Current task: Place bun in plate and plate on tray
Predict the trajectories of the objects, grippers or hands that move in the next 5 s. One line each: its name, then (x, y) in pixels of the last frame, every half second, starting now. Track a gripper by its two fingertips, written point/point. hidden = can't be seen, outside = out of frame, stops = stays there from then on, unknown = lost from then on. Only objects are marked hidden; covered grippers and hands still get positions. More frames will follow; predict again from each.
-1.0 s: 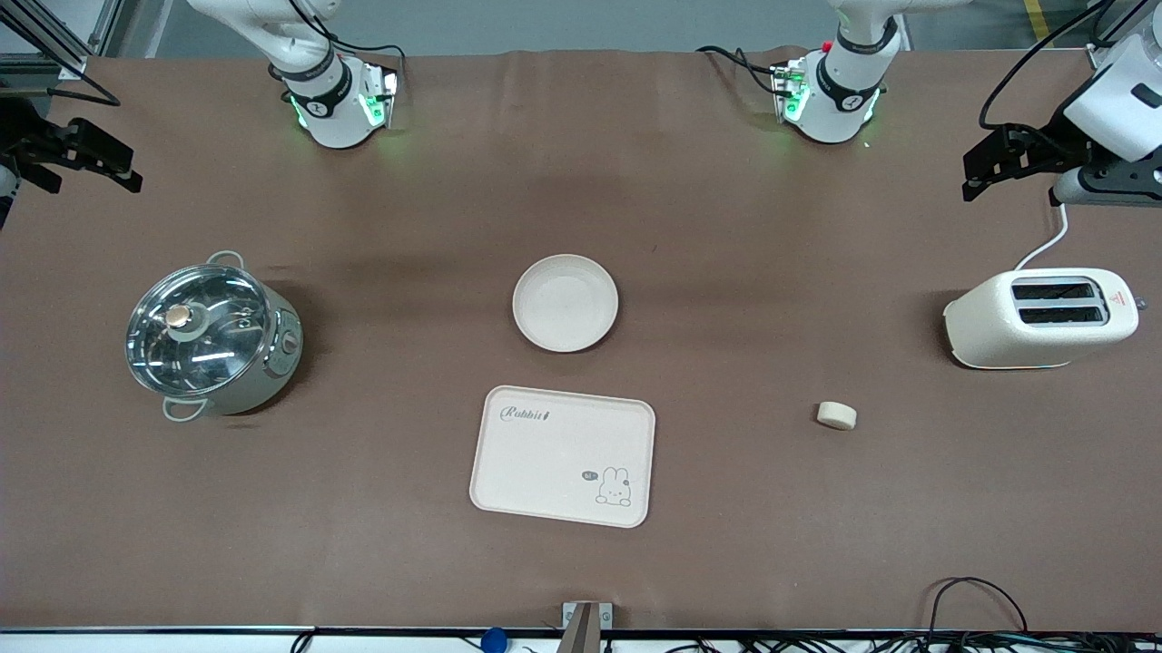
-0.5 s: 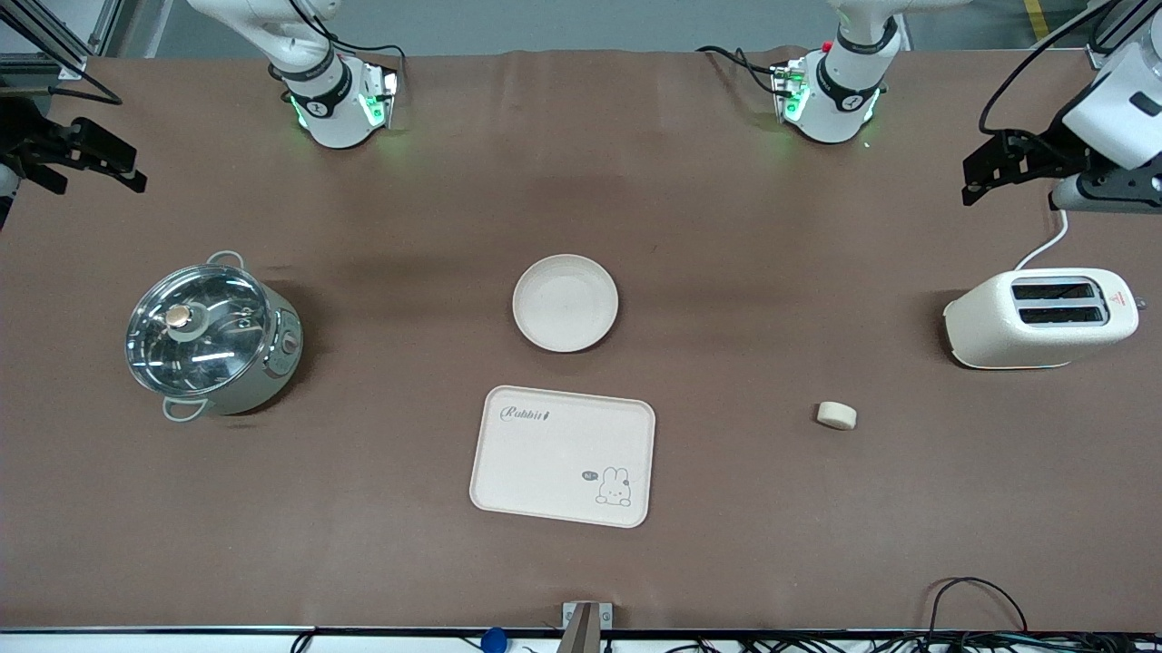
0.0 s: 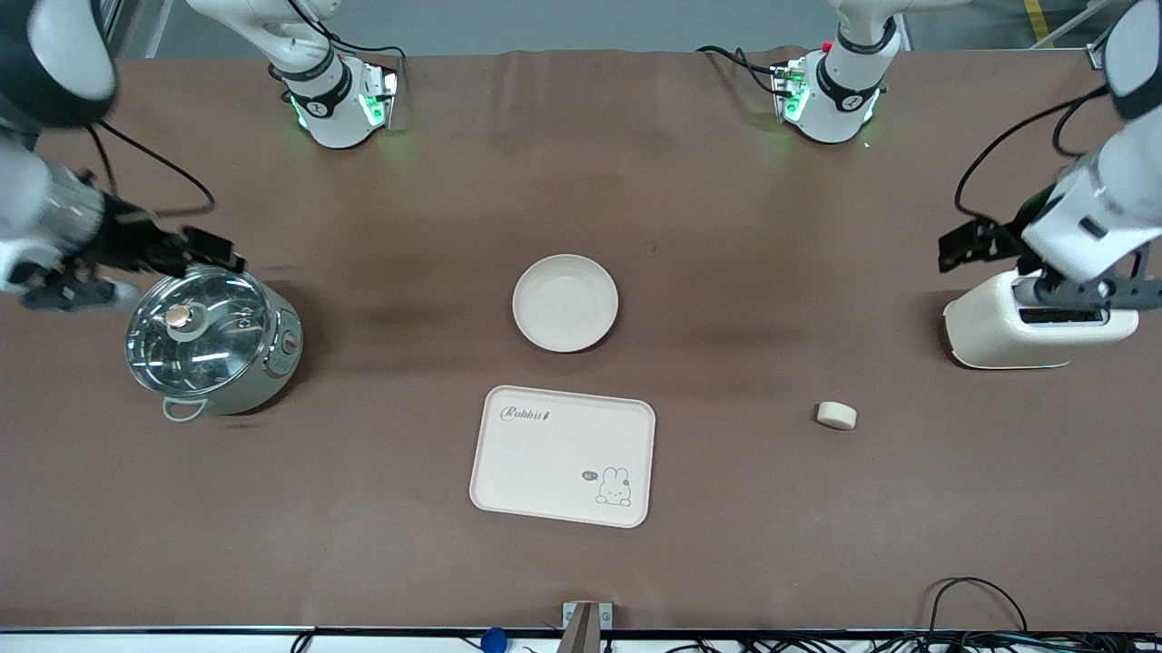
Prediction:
small white bun: (835, 415) (835, 415) (835, 415) (835, 415) (835, 415) (792, 405) (665, 363) hidden hidden hidden (596, 357)
round cream plate: (565, 303) (565, 303) (565, 303) (565, 303) (565, 303) (565, 303) (565, 303) (565, 303) (565, 303) (565, 309) (570, 339)
robot's left gripper: (943, 269)/(1015, 271) (892, 342)/(947, 322) (847, 393)/(887, 364) (829, 419)/(861, 388) (828, 425)/(849, 404) (792, 416)/(800, 408) (663, 372)/(671, 363) (588, 323)/(596, 315) (565, 307)/(577, 292) (562, 340)/(592, 304) (674, 383)/(715, 346)
robot's right gripper: (190, 273)/(243, 268) (312, 322)/(351, 321) (429, 310)/(467, 310) (483, 301)/(521, 302) (486, 303)/(523, 304) (499, 298)/(531, 300) (508, 302)/(524, 302) (510, 303)/(525, 304) (512, 303)/(523, 304) (517, 304)/(519, 304) (521, 324)/(522, 324)

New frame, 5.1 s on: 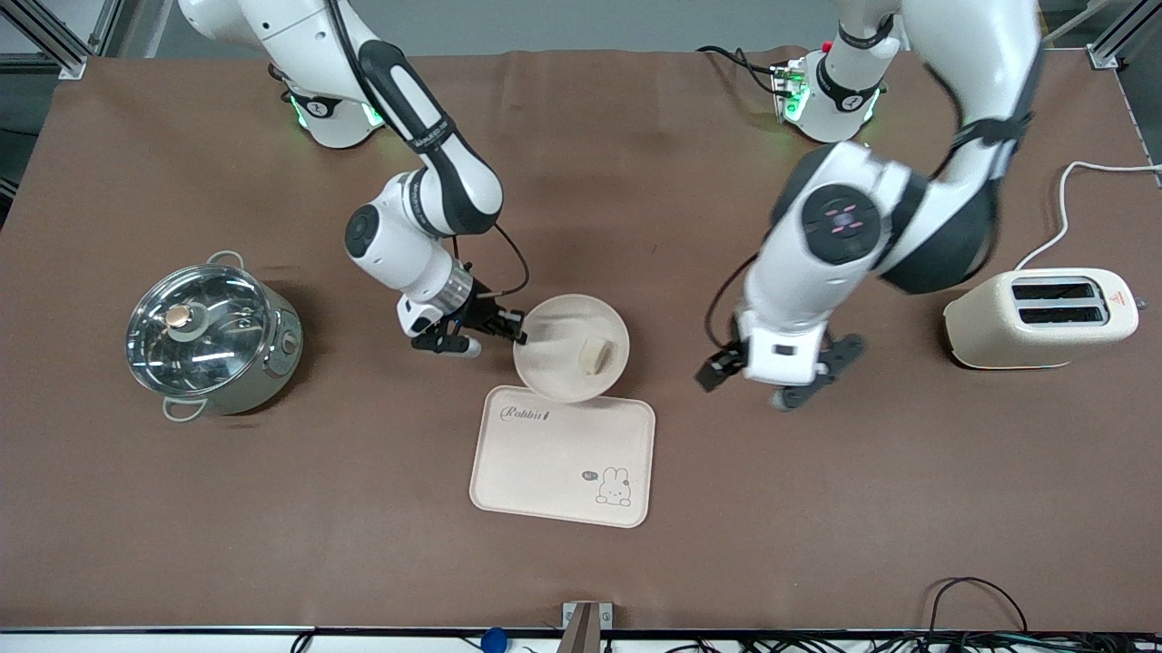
small white bun: (596, 357) (590, 409) (582, 450) (579, 464) stops
round cream plate: (572, 348) (566, 400) (558, 443) (557, 457) stops
robot's left gripper: (711, 382)/(756, 346) (855, 334)/(918, 306) (945, 279)/(1021, 263) (982, 222)/(1060, 215) (983, 203)/(1063, 202) stops
robot's right gripper: (521, 339)/(522, 339) (517, 392)/(519, 392) (506, 431)/(508, 432) (506, 445)/(508, 445) (503, 445)/(506, 446) (481, 438)/(511, 444) (440, 430)/(481, 440) (313, 396)/(359, 410) (149, 312)/(205, 322) (60, 256)/(126, 258) (53, 222)/(129, 221)

